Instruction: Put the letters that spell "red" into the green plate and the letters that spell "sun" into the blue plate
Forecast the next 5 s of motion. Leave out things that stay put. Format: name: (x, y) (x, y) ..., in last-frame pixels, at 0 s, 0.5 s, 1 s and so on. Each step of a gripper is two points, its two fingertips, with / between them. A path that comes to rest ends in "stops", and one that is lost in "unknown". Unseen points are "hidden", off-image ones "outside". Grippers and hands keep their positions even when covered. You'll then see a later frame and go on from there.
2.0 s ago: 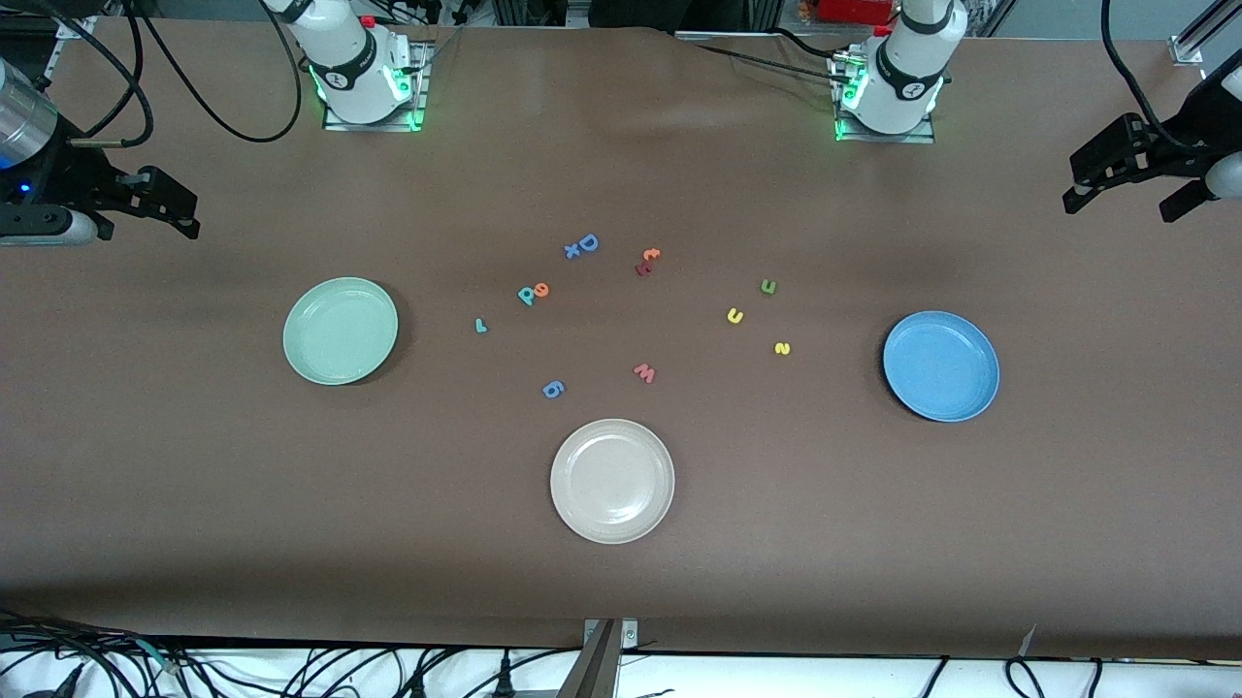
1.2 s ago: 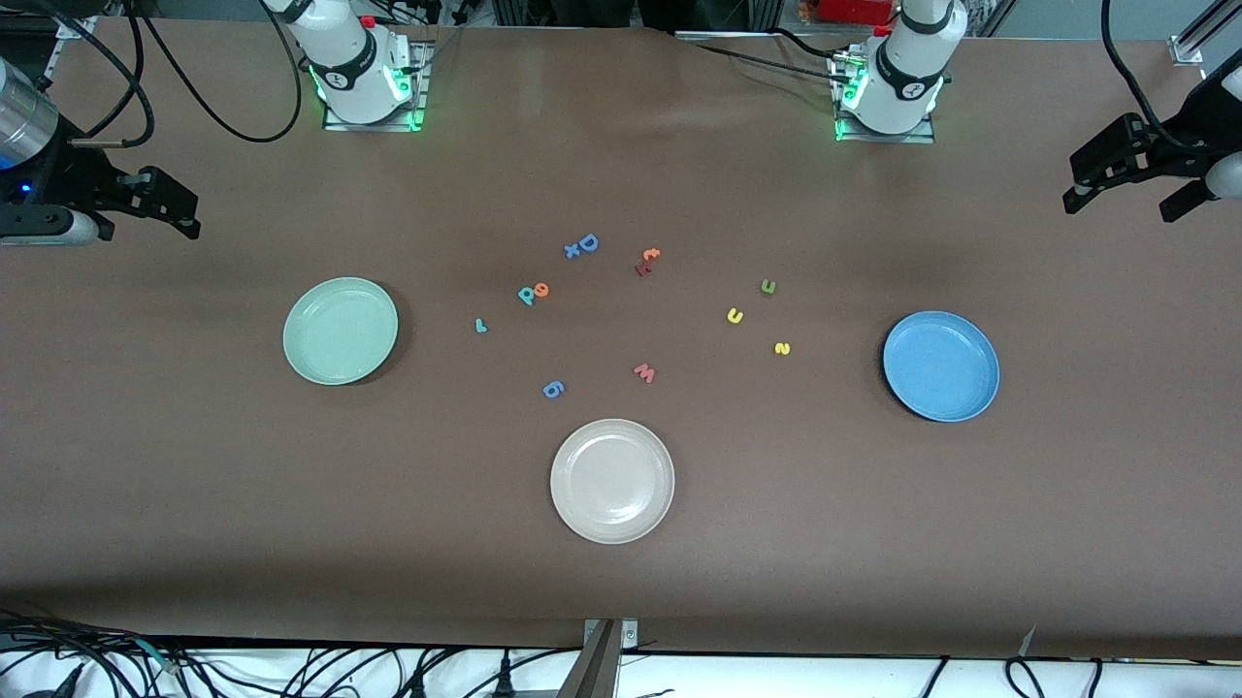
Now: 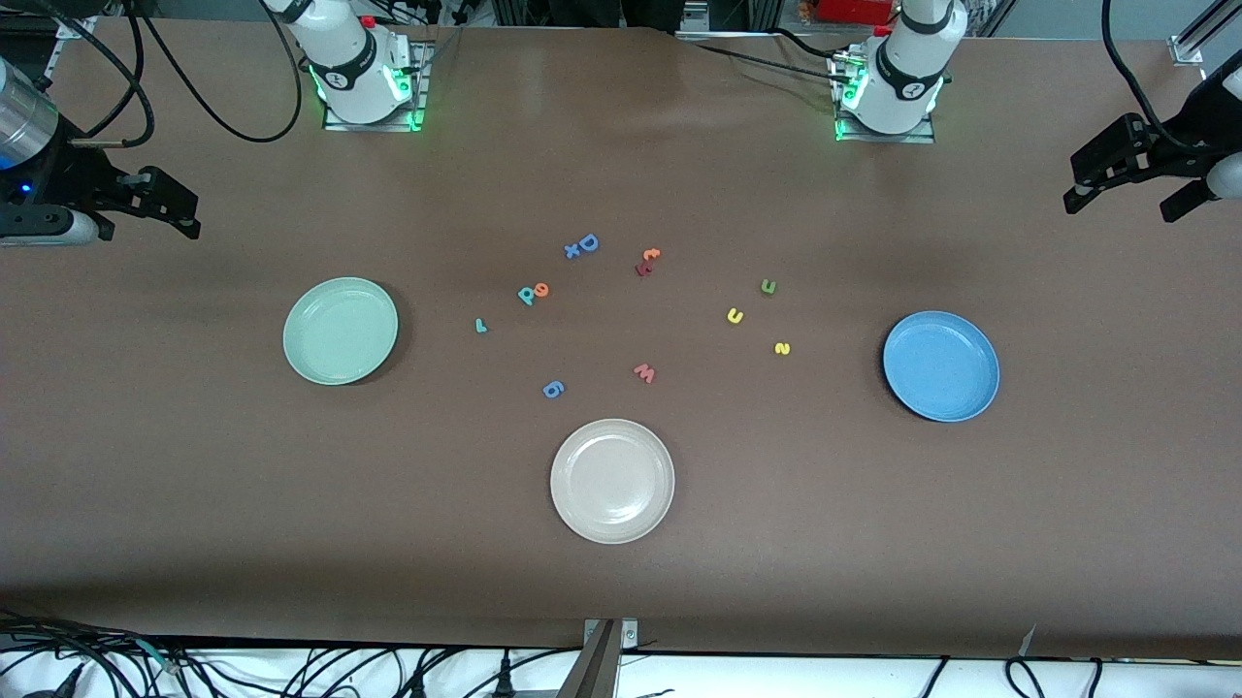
robot's left gripper: (1068, 206)/(1158, 213) (1069, 206)/(1158, 213) (1069, 206)/(1158, 213) (1069, 206)/(1158, 213) (1069, 206)/(1158, 213) (1069, 206)/(1158, 213) (1069, 206)/(1158, 213) (1069, 206)/(1158, 213) (1069, 206)/(1158, 213) (1065, 205)/(1154, 213) (1044, 202)/(1132, 213)
robot's right gripper: (116, 234)/(194, 233) (116, 234)/(194, 233) (116, 234)/(194, 233) (116, 234)/(194, 233) (116, 234)/(194, 233) (116, 234)/(194, 233) (116, 234)/(194, 233) (116, 234)/(194, 233) (116, 234)/(194, 233) (120, 233)/(199, 232) (163, 250)/(238, 246)

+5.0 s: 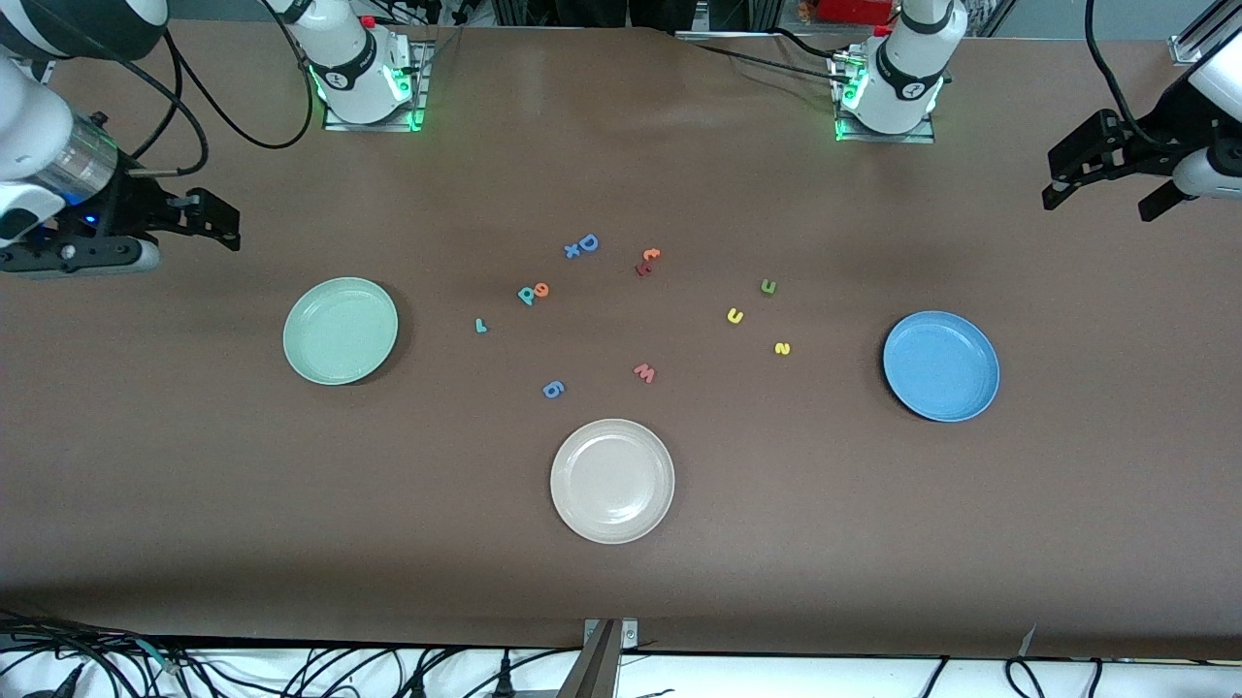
robot's left gripper: (1047, 202)/(1135, 212) (1026, 207)/(1112, 219) (1007, 222)/(1090, 235) (919, 225)/(999, 237) (857, 253)/(926, 262) (818, 275)/(876, 281) (778, 303)/(831, 308) (767, 319)/(816, 311) (770, 336)/(814, 327) (770, 344)/(815, 339) (758, 347)/(803, 342)
robot's right gripper: (159, 249)/(234, 244) (253, 266)/(324, 262) (372, 303)/(428, 300) (433, 324)/(477, 318) (455, 323)/(493, 317) (466, 331)/(497, 326) (472, 332)/(495, 328) (477, 331)/(489, 328) (478, 330)/(487, 329) (462, 338)/(472, 337) (436, 341)/(447, 340)

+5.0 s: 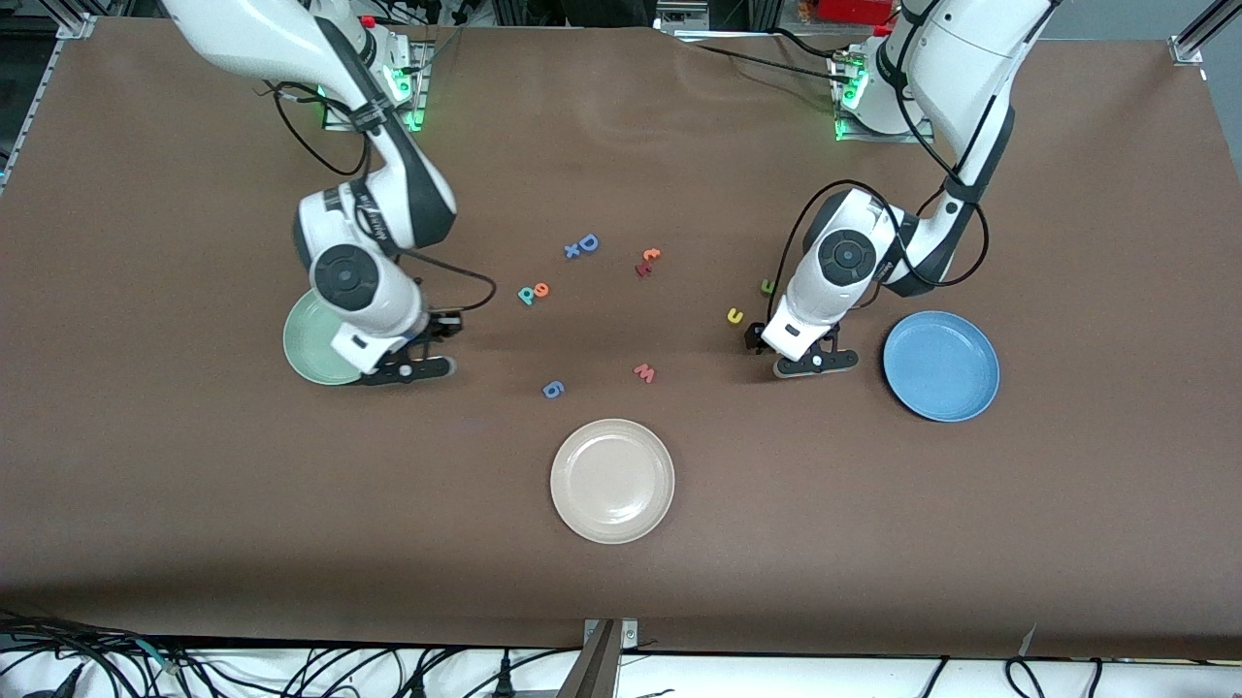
robot's left gripper: (758, 347)/(802, 342) (760, 348)/(800, 343) (758, 347)/(796, 343) (762, 348)/(792, 344) (770, 349)/(785, 348) (771, 349)/(785, 348) (794, 359)/(809, 358) (850, 364)/(867, 365) (882, 363)/(898, 368) (926, 363)/(942, 370) (948, 358)/(967, 368)
robot's right gripper: (429, 340)/(440, 339) (335, 331)/(346, 330) (326, 320)/(342, 320) (295, 333)/(347, 331) (290, 332)/(347, 327) (389, 308)/(443, 310) (437, 286)/(485, 299) (483, 273)/(525, 293) (494, 270)/(528, 292) (504, 280)/(531, 304) (508, 284)/(529, 302)

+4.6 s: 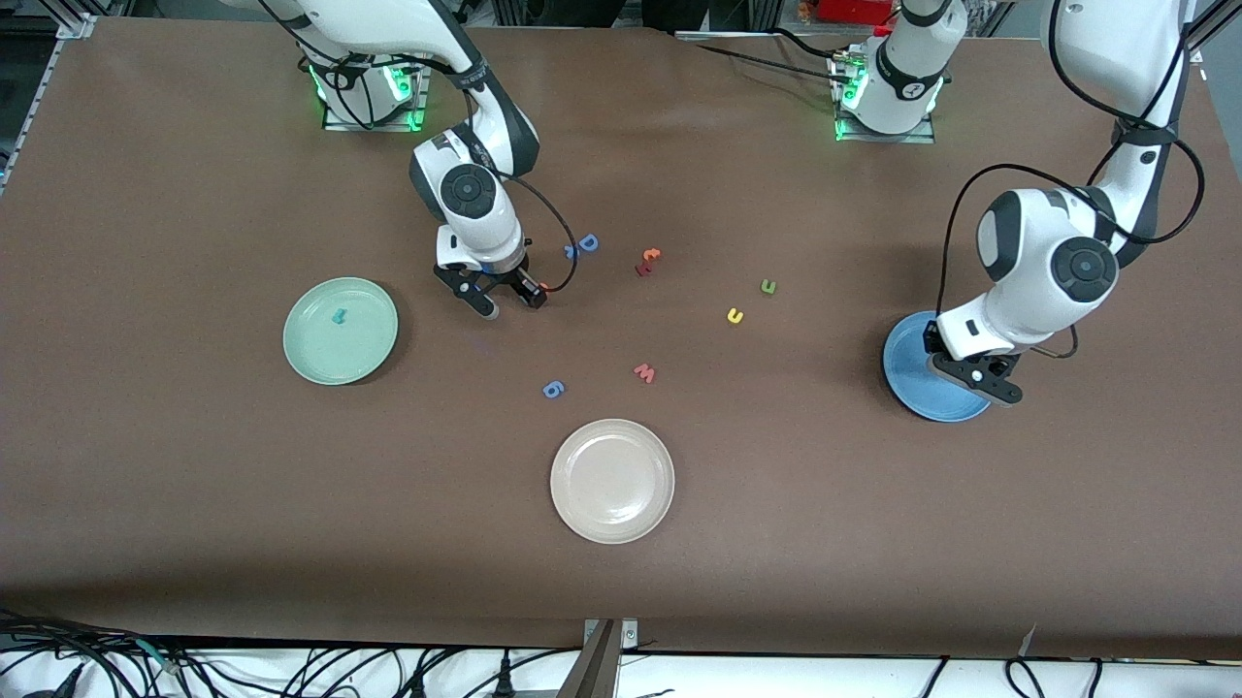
teal letter d: (526, 295) (526, 295) (526, 295) (524, 295) (515, 295) (468, 299) hidden hidden hidden (353, 318) (353, 318)
robot's left gripper: (934, 362)/(949, 369) (944, 356)/(970, 370) (930, 351)/(974, 372) (862, 336)/(913, 351) (799, 320)/(851, 329) (752, 303)/(804, 305) (722, 300)/(771, 302) (725, 297)/(771, 310) (718, 295)/(756, 319) stops
robot's right gripper: (505, 280)/(532, 303) (509, 284)/(529, 302) (513, 286)/(530, 300) (521, 287)/(531, 296) (520, 287)/(530, 297) (466, 294)/(479, 303) (376, 299)/(391, 306) (351, 302)/(366, 309) (334, 304)/(371, 318) (356, 289)/(401, 310) (468, 263)/(504, 289)

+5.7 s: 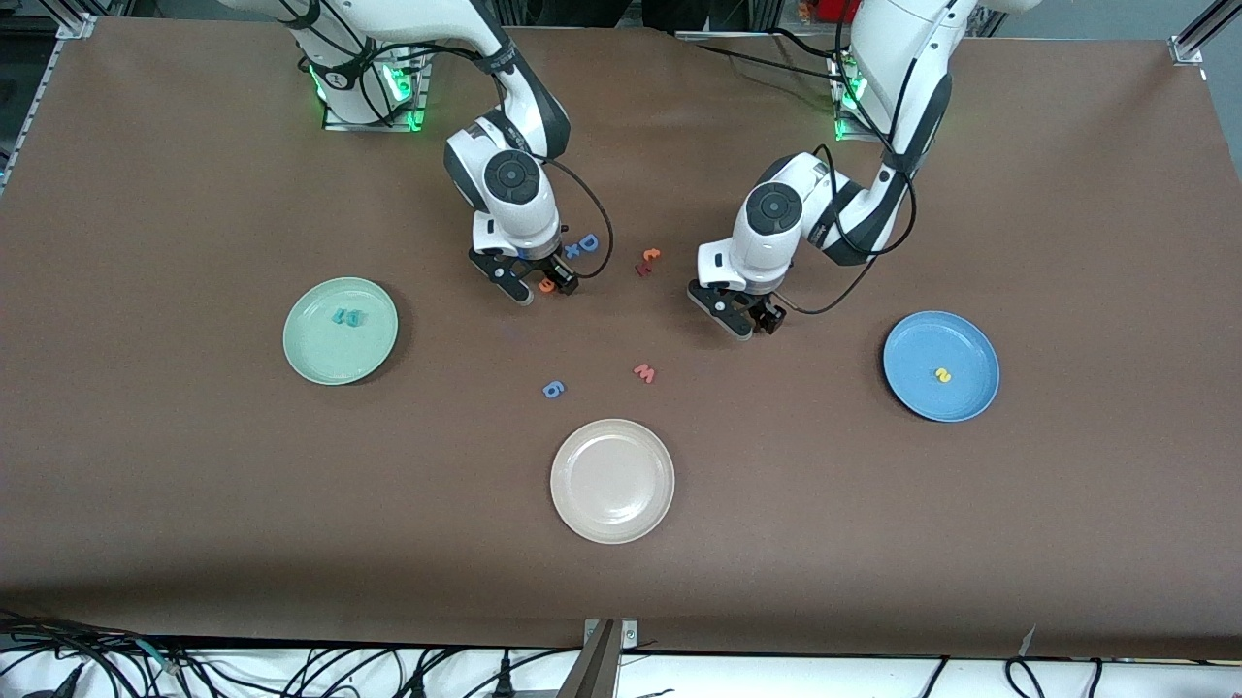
orange letter e: (547, 285) hidden hidden hidden hidden hidden hidden (371, 322) stops
robot's left gripper: (725, 299)/(757, 326) (725, 302)/(754, 327) (727, 307)/(748, 325) (730, 311)/(741, 321) (732, 313)/(742, 321) (746, 314)/(758, 321) (836, 339)/(849, 346) (897, 347)/(911, 354) (923, 347)/(937, 354) (904, 340)/(939, 359) (852, 322)/(896, 347)
robot's right gripper: (534, 265)/(562, 289) (532, 275)/(555, 295) (538, 281)/(551, 293) (528, 288)/(538, 297) (451, 296)/(464, 304) (379, 298)/(393, 304) (347, 305)/(361, 310) (328, 308)/(369, 322) (311, 294)/(366, 312) (263, 248)/(330, 266) (236, 256)/(307, 265)

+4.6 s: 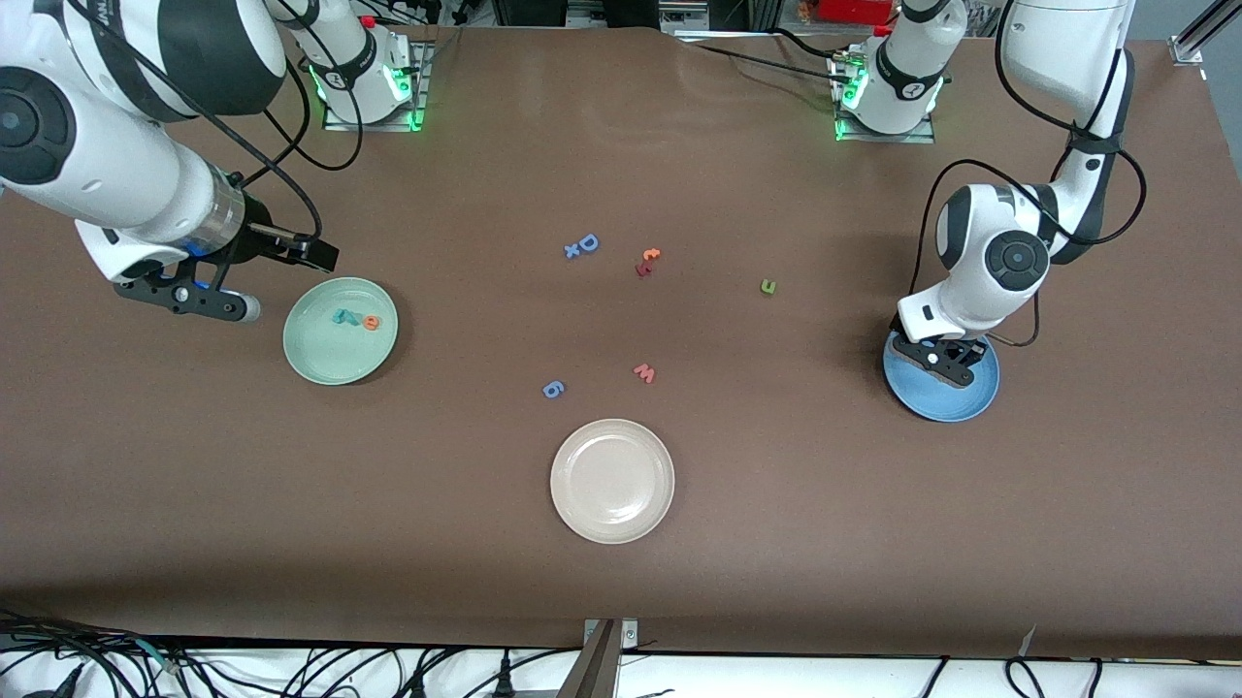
robot's left gripper: (902, 340)/(939, 360) (832, 315)/(877, 340) (767, 292)/(813, 308) (756, 282)/(799, 295) (742, 279)/(784, 287) (747, 276)/(789, 286) (751, 274)/(787, 284) (758, 278)/(795, 286) (757, 281)/(794, 287) (750, 281)/(786, 287) (745, 278)/(777, 285)
robot's right gripper: (257, 247)/(326, 264) (232, 265)/(303, 274) (177, 260)/(247, 269) (157, 239)/(231, 247) (149, 216)/(219, 224) stops

